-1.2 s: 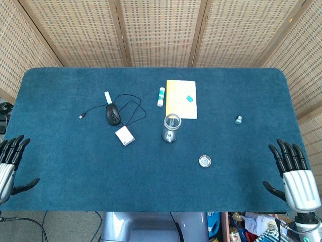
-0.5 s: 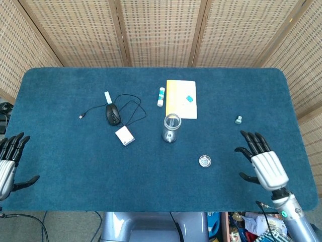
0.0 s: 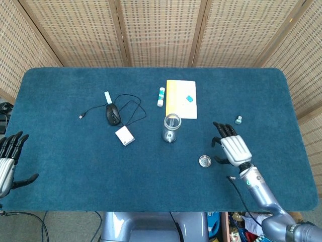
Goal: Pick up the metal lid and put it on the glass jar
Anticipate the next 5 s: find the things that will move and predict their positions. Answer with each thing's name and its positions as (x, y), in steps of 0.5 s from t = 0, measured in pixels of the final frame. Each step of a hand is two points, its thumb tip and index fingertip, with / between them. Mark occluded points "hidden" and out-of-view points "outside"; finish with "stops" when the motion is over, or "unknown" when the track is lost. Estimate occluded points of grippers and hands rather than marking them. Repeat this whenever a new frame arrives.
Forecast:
round metal lid: (205, 161) (205, 161) (205, 161) (205, 161) (205, 161) (205, 160) (209, 151) (212, 126) (189, 114) (176, 117) (174, 121)
right robot hand: (215, 157)/(212, 146) (209, 161)/(207, 153) (206, 165)/(204, 158) (205, 164)/(203, 158) (204, 164)/(203, 159) (204, 162)/(204, 158) (211, 152)/(210, 148) (213, 127)/(212, 122) (190, 114)/(188, 109) (177, 117)/(175, 113) (174, 121)/(172, 116)

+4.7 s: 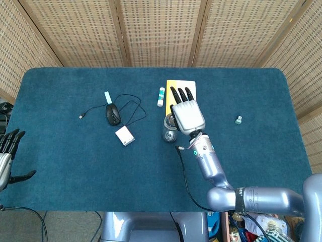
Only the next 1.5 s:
right robot hand: (175, 120)/(173, 115) (174, 122)/(172, 117) (173, 124)/(166, 105) (172, 125)/(161, 93)

